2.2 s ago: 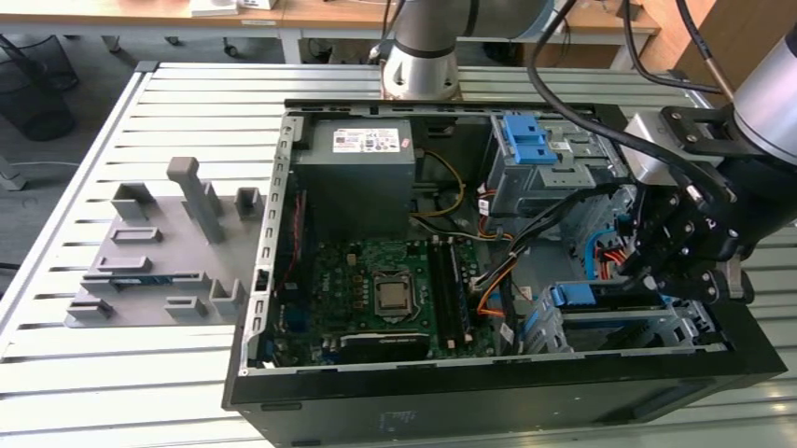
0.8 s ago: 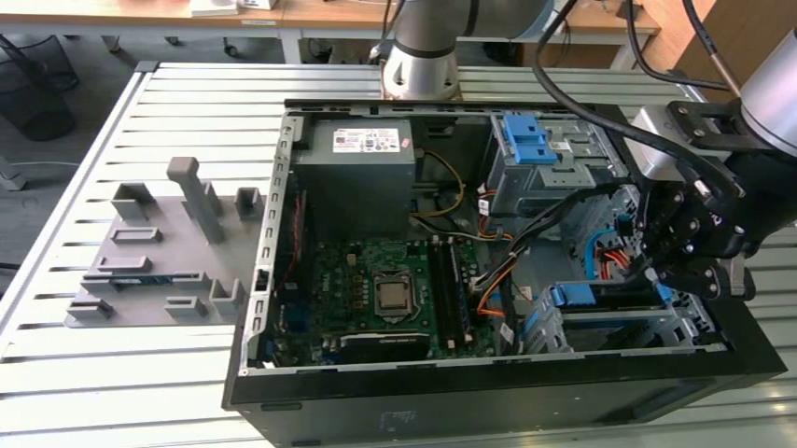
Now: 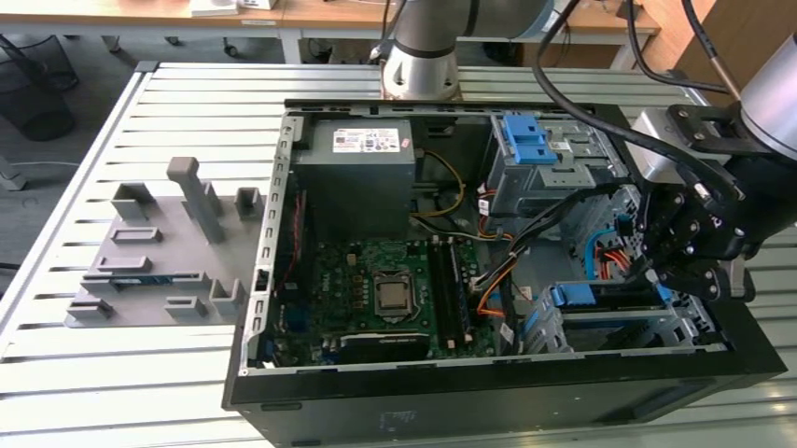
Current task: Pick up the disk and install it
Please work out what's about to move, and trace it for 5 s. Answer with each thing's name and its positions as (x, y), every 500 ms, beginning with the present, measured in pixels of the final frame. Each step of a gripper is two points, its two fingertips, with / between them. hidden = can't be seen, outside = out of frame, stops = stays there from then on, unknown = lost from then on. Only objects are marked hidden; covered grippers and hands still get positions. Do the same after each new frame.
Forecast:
gripper: (637, 280)/(637, 281) (637, 280)/(637, 281) (637, 280)/(637, 280) (637, 279)/(637, 280) (639, 277)/(639, 278) (639, 276)/(640, 277) (639, 276)/(640, 277) (640, 276)/(640, 277) (645, 270)/(645, 271) (656, 256)/(657, 257) (648, 253)/(649, 254)

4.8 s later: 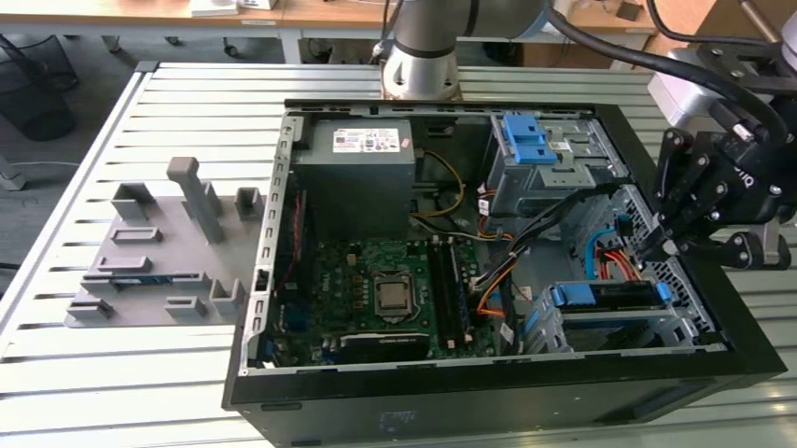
gripper: (653, 254)/(653, 255) (644, 250)/(644, 251) (638, 243)/(639, 244) (629, 230)/(629, 231) (623, 219)/(623, 220) (619, 213)/(620, 214) (618, 214)/(622, 221) (619, 216)/(622, 222) (622, 222)/(626, 228) stops

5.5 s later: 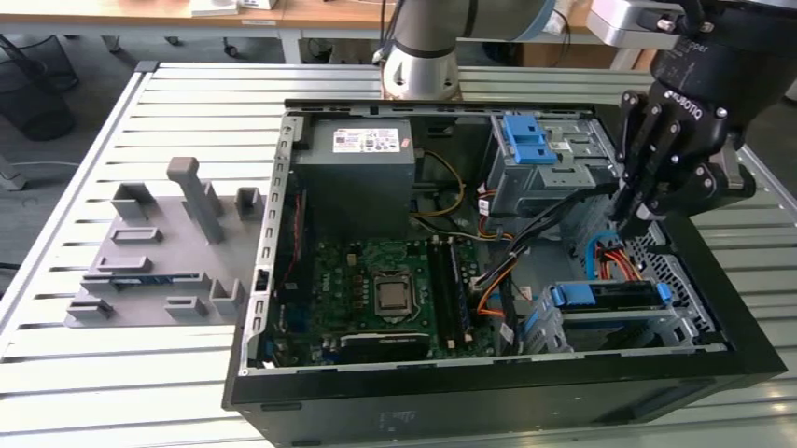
gripper: (622, 220)/(630, 232) (619, 215)/(627, 227) (616, 211)/(624, 223) (613, 212)/(620, 223) (613, 217)/(620, 229) (617, 225)/(624, 236) (619, 232)/(627, 243) (617, 238)/(625, 249) (613, 244)/(621, 255) (610, 249)/(617, 260) (607, 252)/(614, 263)

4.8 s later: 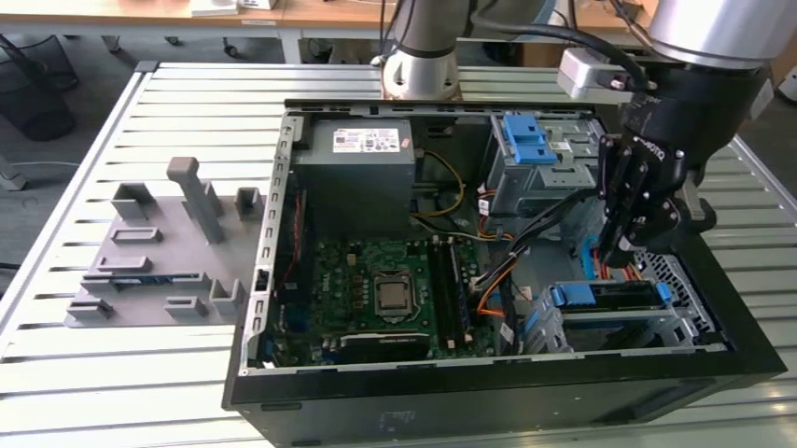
gripper: (609, 252)/(616, 263) (604, 250)/(611, 262) (602, 251)/(609, 263) (602, 256)/(609, 268) (598, 249)/(603, 262) (598, 254)/(603, 266) (599, 257)/(605, 269) (602, 262)/(605, 270) (602, 264)/(606, 272) stops

